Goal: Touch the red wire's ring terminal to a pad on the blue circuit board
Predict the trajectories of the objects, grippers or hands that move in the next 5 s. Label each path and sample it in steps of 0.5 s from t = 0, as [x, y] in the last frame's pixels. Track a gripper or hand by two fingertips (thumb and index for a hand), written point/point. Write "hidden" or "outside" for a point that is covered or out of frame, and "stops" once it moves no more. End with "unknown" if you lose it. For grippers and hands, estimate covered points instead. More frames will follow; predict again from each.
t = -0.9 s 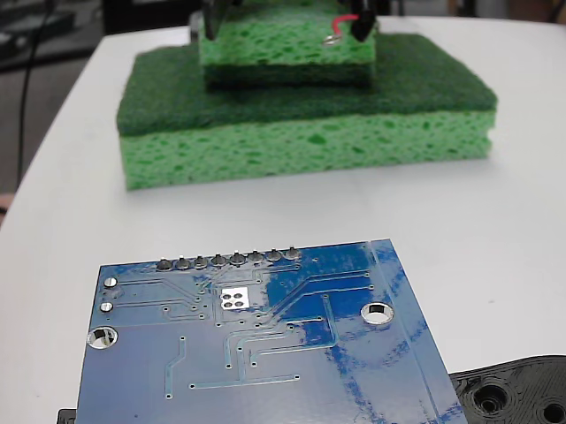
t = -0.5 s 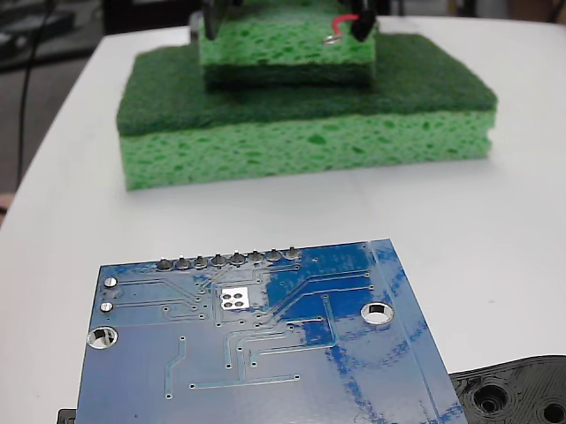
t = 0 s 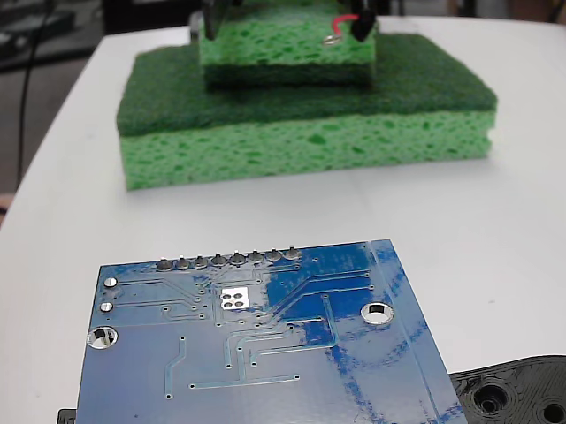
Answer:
red wire with ring terminal: [338, 28] [338, 28] [338, 29] [346, 30] [351, 31] [350, 31] hidden hidden [281, 104] [239, 213] [242, 236]
black gripper: [210, 39]/[360, 40] [210, 39]/[360, 40] [210, 39]/[360, 40] [212, 39]/[362, 40] [214, 39]/[364, 40] [214, 39]/[363, 40] outside outside [69, 77]/[312, 78] [45, 160]/[277, 158] [50, 180]/[280, 177]
human hand: outside [493, 12]/[430, 53] [356, 9]/[337, 31] [349, 9]/[341, 29] [364, 9]/[358, 31] outside outside outside outside outside outside

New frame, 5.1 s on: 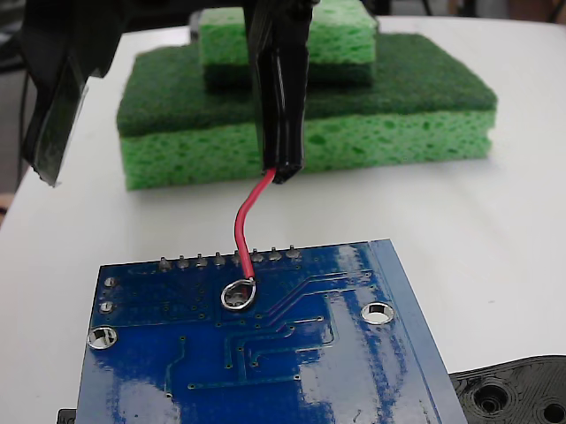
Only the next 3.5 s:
red wire with ring terminal: [243, 240] [234, 244] [244, 142] hidden hidden [400, 31] [394, 30] [393, 31]
black gripper: [50, 185]/[280, 181] [47, 189]/[273, 186] [40, 110]/[288, 102] outside outside [251, 36]/[400, 36] [246, 35]/[395, 34] [245, 35]/[394, 35]

